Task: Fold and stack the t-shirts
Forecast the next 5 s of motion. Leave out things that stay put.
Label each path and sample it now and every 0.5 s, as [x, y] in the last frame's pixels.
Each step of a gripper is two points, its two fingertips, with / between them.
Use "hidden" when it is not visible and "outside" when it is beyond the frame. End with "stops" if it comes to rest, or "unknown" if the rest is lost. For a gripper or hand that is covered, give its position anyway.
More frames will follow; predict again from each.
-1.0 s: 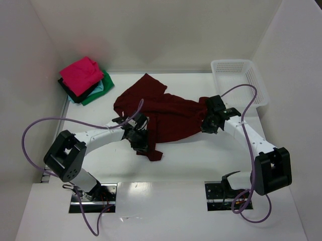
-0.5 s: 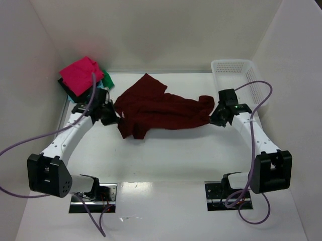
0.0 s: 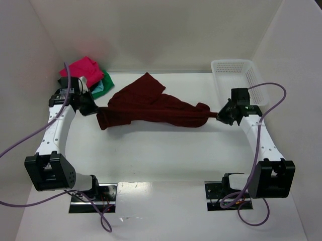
dark red t-shirt: [153, 104] [155, 97] [153, 74] [151, 75] [150, 111] [149, 140] [149, 126] [145, 114] stops
robot's left gripper: [99, 111]/[99, 111] [94, 92]/[94, 92] [84, 59]/[84, 59] [61, 48]/[61, 48] [10, 66]/[10, 66] [92, 97]/[92, 97] [102, 96]/[102, 96] [95, 79]/[95, 79] [85, 82]/[99, 76] [111, 96]/[127, 93] [126, 123]/[139, 122]
robot's right gripper: [218, 118]/[218, 118] [224, 95]/[224, 95] [230, 52]/[230, 52] [252, 39]/[252, 39] [282, 66]/[282, 66] [214, 104]/[214, 104] [202, 102]/[202, 102] [192, 62]/[192, 62] [189, 66]/[200, 72] [196, 92]/[210, 96] [195, 108]/[199, 108]

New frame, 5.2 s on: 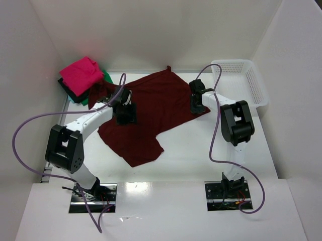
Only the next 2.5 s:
dark red t-shirt: [144, 114] [144, 115] [145, 120] [146, 126] stops
robot's left gripper: [126, 125]/[137, 124] [125, 112]/[138, 111] [126, 113]/[139, 112] [124, 126]/[137, 125] [127, 146]/[139, 145] [134, 162]/[142, 161]
robot's right gripper: [195, 114]/[196, 114] [195, 118]/[195, 118] [192, 138]/[192, 138] [188, 133]/[194, 135] [182, 115]/[195, 118] [185, 104]/[198, 108]

